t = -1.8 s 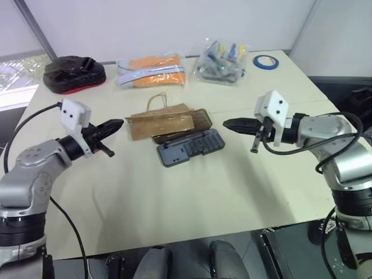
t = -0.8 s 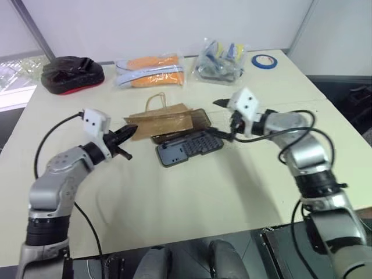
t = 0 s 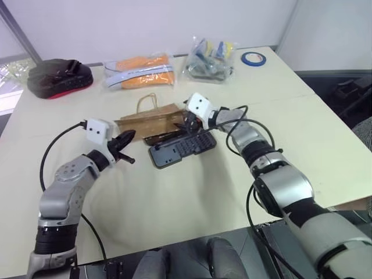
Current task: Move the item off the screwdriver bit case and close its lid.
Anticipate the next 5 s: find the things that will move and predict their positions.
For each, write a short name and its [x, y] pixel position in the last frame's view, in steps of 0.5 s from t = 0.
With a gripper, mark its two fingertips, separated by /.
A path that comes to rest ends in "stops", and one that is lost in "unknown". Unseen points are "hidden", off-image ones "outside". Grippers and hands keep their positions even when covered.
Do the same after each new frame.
brown paper bag: [151, 121] [151, 121] [153, 110] [204, 91] [263, 90] [299, 113] [298, 116] [298, 119] [293, 119] [290, 119] [289, 118]
left gripper: [135, 133]/[134, 131] [133, 133]/[132, 131] [129, 132]/[128, 130] [137, 131]/[136, 129] [144, 131]/[143, 129] [144, 130]/[143, 129] [146, 131]/[145, 130] [148, 132]/[147, 131] [151, 136]/[149, 134] stops
right gripper: [174, 124]/[183, 102] [173, 119]/[177, 110] [177, 118]/[178, 115] [227, 102]/[229, 100] [277, 99]/[279, 97] [292, 114]/[297, 112] [260, 104]/[274, 97] [227, 94]/[252, 83] [200, 105]/[223, 93] [194, 114]/[211, 102] [193, 118]/[201, 108]

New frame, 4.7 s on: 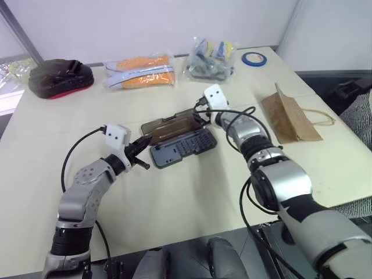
screwdriver bit case with translucent lid: [178, 138] [178, 138] [181, 142] [183, 142] [182, 143] [180, 144] [180, 146] [181, 146] [184, 149] [187, 152] [188, 153]
right gripper: [194, 116]/[209, 103] [192, 120]/[196, 111] [194, 122]/[195, 118] [198, 126]/[199, 123] [205, 135]/[206, 133] [203, 134]/[204, 132] [198, 125]/[201, 122] [194, 125]/[204, 119] [195, 126]/[202, 121] [197, 128]/[200, 123] [201, 132]/[202, 128]

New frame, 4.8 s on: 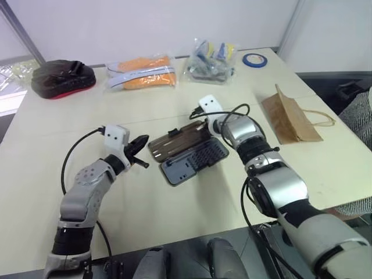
brown paper bag: [290, 119] [293, 120] [295, 121] [294, 121] [298, 122] stops
screwdriver bit case with translucent lid: [188, 153] [189, 154] [191, 155] [189, 163] [191, 168] [194, 171] stops
left gripper: [149, 137]/[148, 135] [149, 136]/[147, 135] [148, 135]/[147, 134] [147, 137]/[146, 136] [147, 138]/[146, 136] [147, 137]/[146, 135] [148, 137]/[147, 135] [156, 150]/[155, 148] [168, 173]/[168, 171] [177, 185]/[177, 183] [177, 184]/[177, 183]
right gripper: [198, 129]/[199, 126] [205, 135]/[206, 133] [213, 142]/[213, 139] [212, 148]/[213, 145] [216, 152]/[217, 150] [221, 155]/[221, 153] [221, 158]/[224, 153] [215, 151]/[223, 140] [206, 136]/[221, 120] [197, 128]/[214, 110] [194, 140]/[208, 122]

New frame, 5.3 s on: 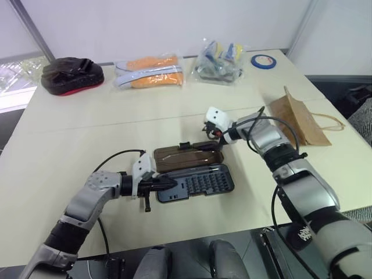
screwdriver bit case with translucent lid: [192, 171] [192, 171] [191, 171] [192, 171] [191, 170] [190, 161] [188, 156] [183, 161] [184, 162] [185, 163] [189, 166]
left gripper: [177, 184]/[177, 183] [178, 184]/[178, 182] [176, 182]/[176, 180] [176, 181]/[176, 179] [174, 179]/[174, 177] [167, 169]/[167, 167] [157, 151]/[157, 150] [144, 128]/[143, 127] [146, 133]/[145, 132] [155, 144]/[155, 142] [159, 151]/[158, 149]
right gripper: [192, 148]/[204, 130] [192, 148]/[203, 131] [193, 148]/[196, 142] [193, 147]/[196, 143] [194, 147]/[197, 143] [196, 140]/[197, 136] [199, 136]/[199, 131] [194, 140]/[194, 133] [194, 141]/[194, 132] [200, 141]/[201, 129] [224, 141]/[225, 120]

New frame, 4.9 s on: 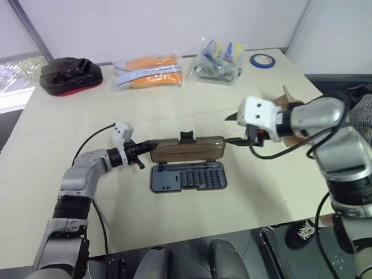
screwdriver bit case with translucent lid: [188, 164] [192, 176] [191, 176] [189, 176] [187, 177] [188, 177] [191, 173] [191, 169] stops
left gripper: [158, 145]/[158, 143] [160, 177]/[160, 176] [170, 171]/[170, 169] [175, 163]/[175, 162] [187, 155]/[187, 153] [194, 156]/[194, 154] [191, 164]/[191, 162] [190, 159]/[190, 157] [190, 149]/[190, 147] [197, 150]/[197, 148] [195, 149]/[195, 147]
right gripper: [224, 140]/[225, 120] [223, 143]/[227, 123] [208, 169]/[211, 150] [196, 177]/[199, 164] [183, 196]/[184, 191] [179, 193]/[180, 191] [184, 186]/[185, 183] [189, 183]/[190, 180] [194, 183]/[195, 180] [192, 182]/[193, 180] [186, 181]/[187, 179]

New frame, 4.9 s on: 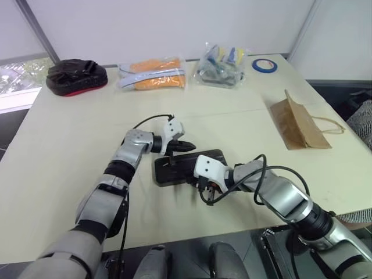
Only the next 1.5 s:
right gripper: [186, 181]/[187, 179] [186, 181]/[187, 179] [187, 183]/[188, 180] [196, 183]/[197, 181]

